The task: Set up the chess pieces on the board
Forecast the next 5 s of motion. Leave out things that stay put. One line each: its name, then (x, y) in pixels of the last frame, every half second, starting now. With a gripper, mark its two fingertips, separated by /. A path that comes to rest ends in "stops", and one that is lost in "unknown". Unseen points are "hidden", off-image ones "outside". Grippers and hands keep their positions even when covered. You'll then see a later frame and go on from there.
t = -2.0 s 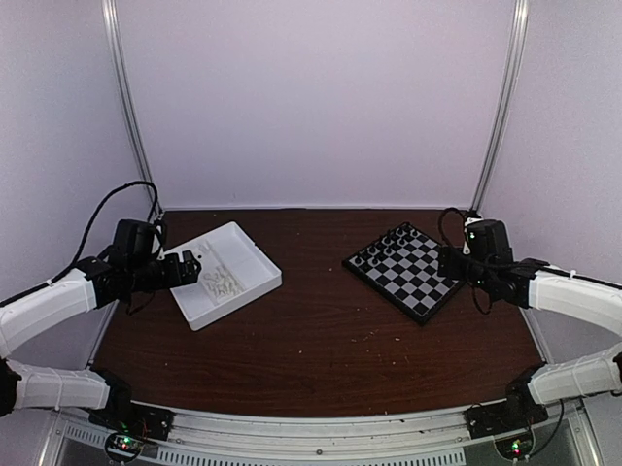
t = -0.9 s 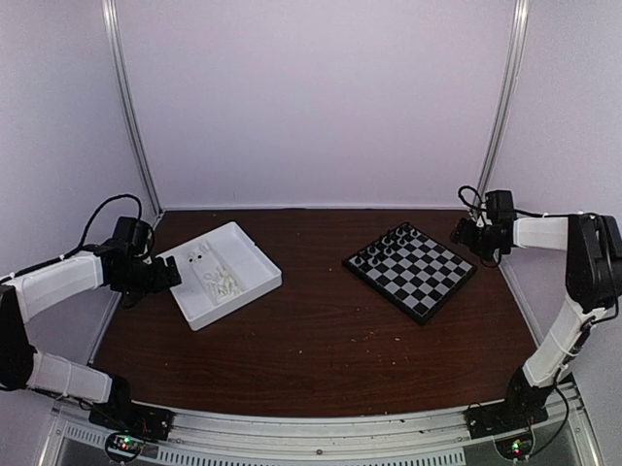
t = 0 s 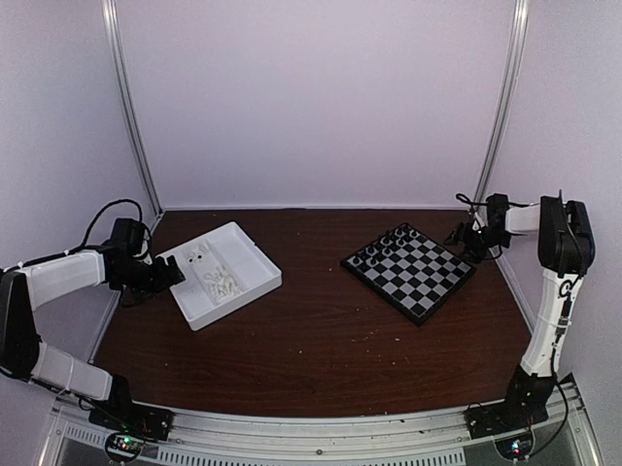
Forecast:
chessboard with black pieces: (408, 272) (388, 275) (359, 282) (353, 284) stops
white plastic tray: (220, 275) (220, 275) (220, 275) (220, 275) (220, 275) (218, 300) (226, 322) (231, 324) stops
white pawn: (213, 287) (213, 287) (213, 287) (213, 287) (213, 287) (206, 313) (213, 337) stops
white pawn: (217, 292) (217, 292) (217, 292) (217, 292) (217, 292) (209, 320) (215, 344) (221, 348) stops
white pawn: (214, 279) (214, 279) (214, 279) (214, 279) (214, 279) (214, 303) (223, 326) (227, 329) stops
white pawn: (223, 286) (223, 286) (223, 286) (223, 286) (223, 286) (218, 313) (226, 338) (230, 341) stops
robot's left gripper: (157, 293)/(184, 278) (156, 294)/(181, 281) (159, 288)/(181, 277) (167, 284)/(182, 277) (170, 291)/(175, 289) (166, 304)/(167, 304) (172, 323)/(174, 323) (175, 320)/(182, 318) (186, 298)/(194, 297) (217, 315)/(225, 317) (216, 326)/(222, 328)
robot's right gripper: (443, 243)/(458, 255) (424, 249)/(437, 261) (399, 269)/(414, 278) (400, 272)/(417, 280) (403, 265)/(420, 272) (404, 259)/(422, 266) (402, 268)/(420, 274) (394, 270)/(412, 278) (391, 267)/(408, 275) stops

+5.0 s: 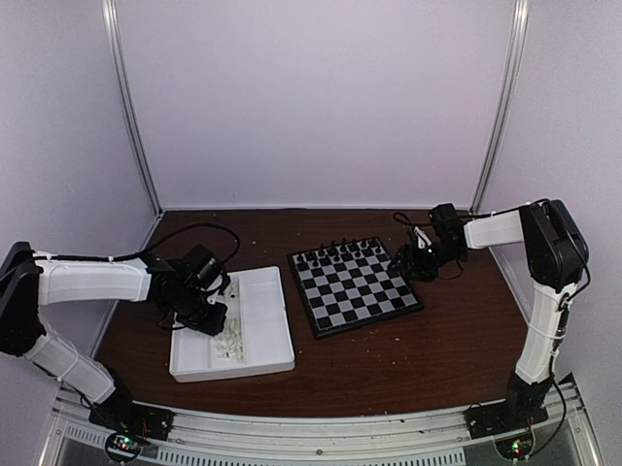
robot's left gripper: (216, 327)/(222, 329) (215, 331)/(221, 333) (218, 333)/(219, 334) (216, 336)/(221, 338) (222, 323)/(225, 324) (272, 286)/(274, 287) (309, 284)/(311, 285) (318, 298)/(319, 300) (319, 304)/(321, 305) (317, 310)/(318, 311) (308, 309)/(320, 318)

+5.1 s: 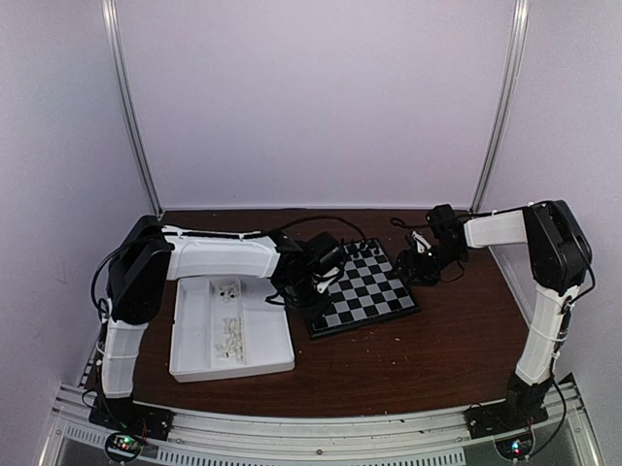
robot's left gripper: (307, 308)/(320, 318) (271, 303)/(278, 307) (232, 326)/(240, 330) (215, 335)/(223, 339) (219, 341)/(226, 344) (218, 343)/(222, 345) (217, 345)/(219, 346) (232, 318)/(234, 319) (293, 294)/(294, 295) (331, 289)/(333, 290) (336, 298)/(337, 299)
robot's right gripper: (390, 277)/(407, 283) (391, 278)/(409, 284) (393, 279)/(412, 284) (394, 280)/(412, 286) (395, 282)/(413, 287) (395, 282)/(413, 287) (395, 282)/(413, 288) (395, 282)/(413, 288) (398, 275)/(417, 280) (404, 266)/(423, 271) (406, 263)/(426, 267)

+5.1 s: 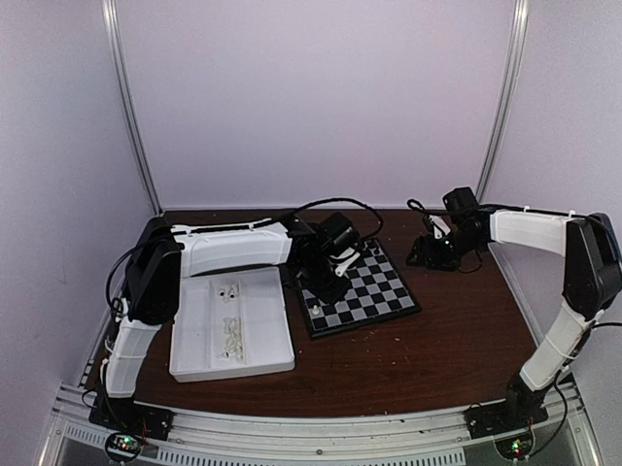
robot's left gripper: (336, 299)/(337, 300) (332, 304)/(333, 305) (329, 302)/(334, 307) (325, 281)/(337, 290) (260, 278)/(266, 281) (233, 305)/(239, 307) (229, 317)/(234, 319) (230, 320)/(236, 323) (229, 326)/(233, 327) (229, 324)/(232, 325) (264, 283)/(267, 284)

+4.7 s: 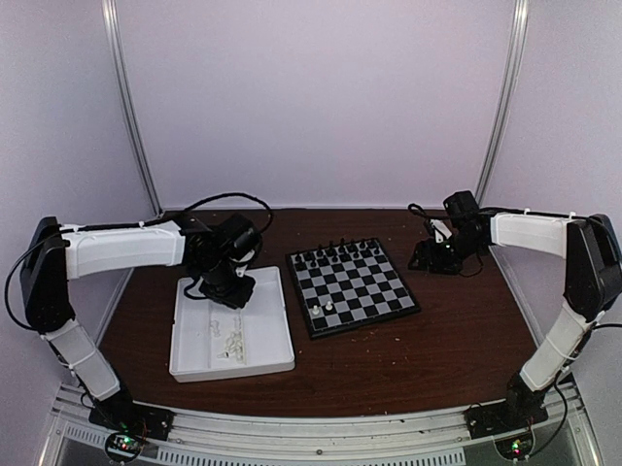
robot's left gripper: (238, 303)/(241, 304) (309, 279)/(312, 280) (351, 286)/(353, 288) (353, 295)/(355, 297) (348, 295)/(350, 297) (345, 299)/(347, 301) (343, 300)/(346, 302) (342, 294)/(353, 303) (321, 271)/(330, 277) (230, 289)/(237, 291) (216, 313)/(223, 315)

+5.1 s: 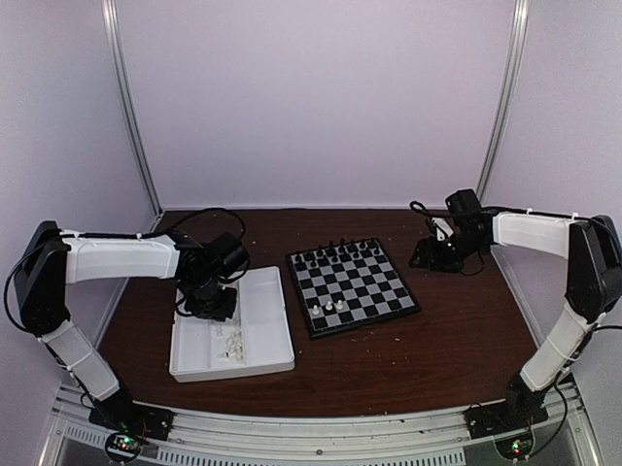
white pawn: (230, 341) (230, 341) (231, 341) (231, 341) (240, 298) (248, 260) (247, 252) (246, 244) stops
robot's left gripper: (216, 316)/(223, 317) (224, 324)/(231, 325) (227, 334)/(233, 335) (229, 335)/(231, 336) (235, 284)/(237, 284) (248, 236)/(249, 235) (245, 238)/(245, 235) (237, 238)/(237, 235) (238, 239)/(238, 236) stops
robot's right gripper: (410, 264)/(430, 268) (410, 262)/(430, 266) (409, 261)/(429, 265) (409, 260)/(429, 264) (400, 251)/(418, 256) (335, 231)/(351, 229) (273, 252)/(288, 246) (255, 243)/(265, 239) (250, 251)/(258, 247) (246, 253)/(256, 249) (245, 249)/(253, 246)

